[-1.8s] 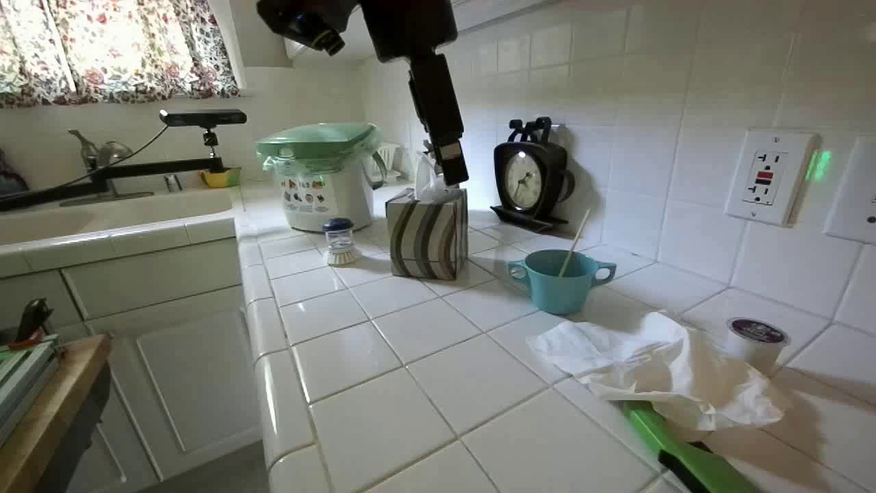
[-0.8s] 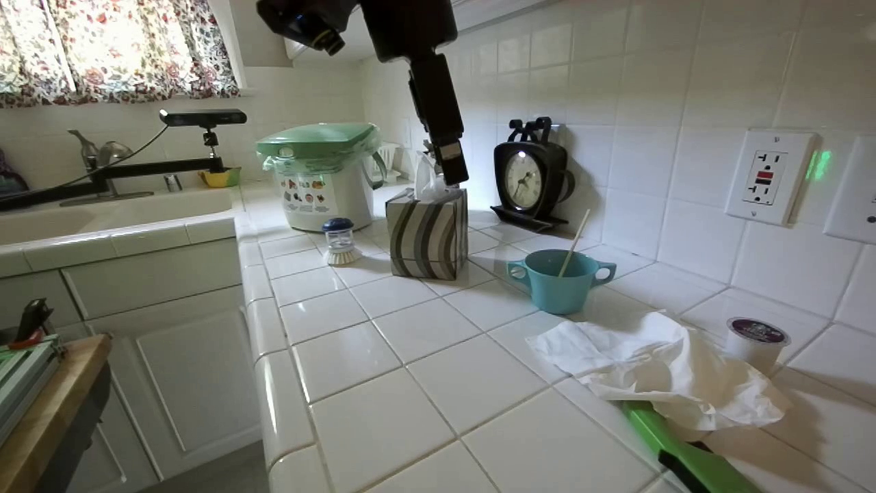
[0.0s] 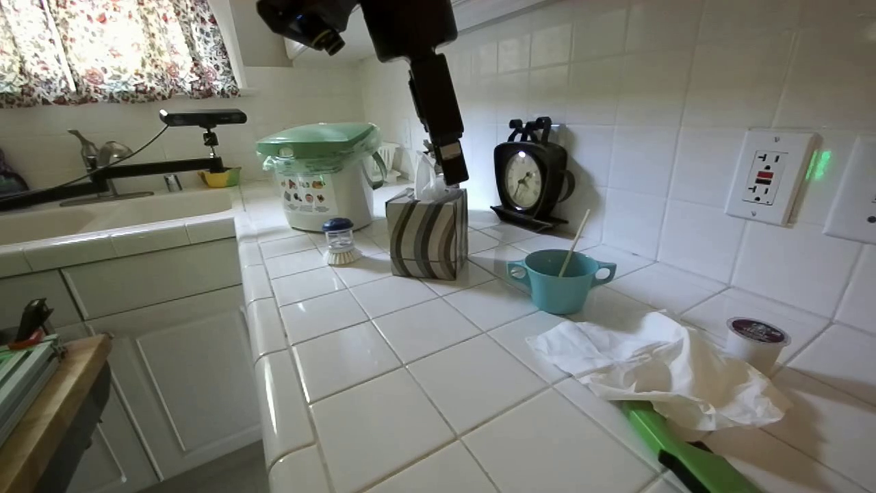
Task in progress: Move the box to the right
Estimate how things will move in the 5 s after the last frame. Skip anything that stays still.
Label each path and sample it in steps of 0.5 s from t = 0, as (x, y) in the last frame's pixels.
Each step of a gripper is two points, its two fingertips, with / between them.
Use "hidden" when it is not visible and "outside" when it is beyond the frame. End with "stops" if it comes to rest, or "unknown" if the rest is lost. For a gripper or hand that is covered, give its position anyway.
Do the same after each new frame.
gripper: (460, 183)/(449, 166) (455, 151)/(428, 145) (436, 155)/(397, 154) (430, 159)/(390, 159) (404, 158)/(365, 159) (394, 176)/(354, 178) (409, 186)/(366, 192) (412, 195)/(380, 200) (414, 194)/(384, 199) stops

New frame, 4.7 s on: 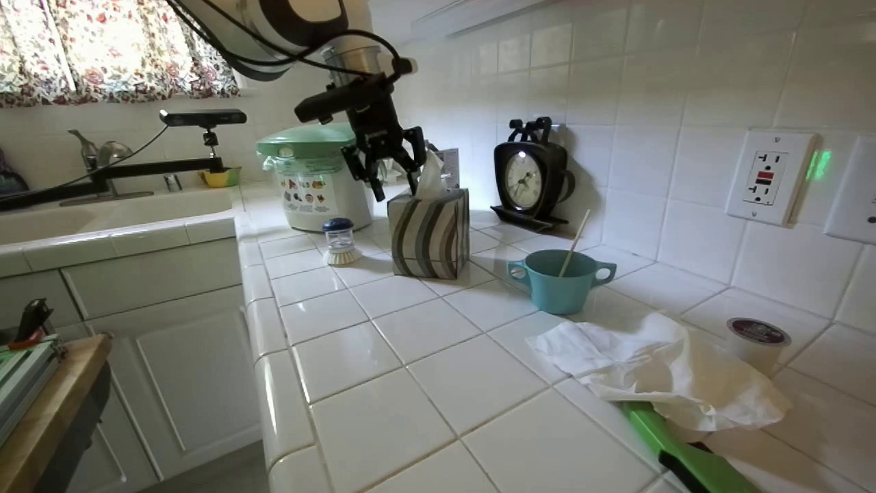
striped tissue box: (430, 233) (429, 225) (428, 217) (411, 215) (362, 221) (329, 233) (345, 260) (383, 289) (409, 308) (436, 328) (445, 334)
gripper: (417, 194)/(384, 201) (418, 201)/(389, 207) (412, 203)/(400, 206) (400, 179)/(387, 183) (343, 184)/(332, 187) (305, 196)/(299, 197) (317, 204)/(314, 205) (361, 233)/(358, 231) (404, 260)/(398, 256) (426, 263)/(413, 257) (429, 199)/(397, 199)

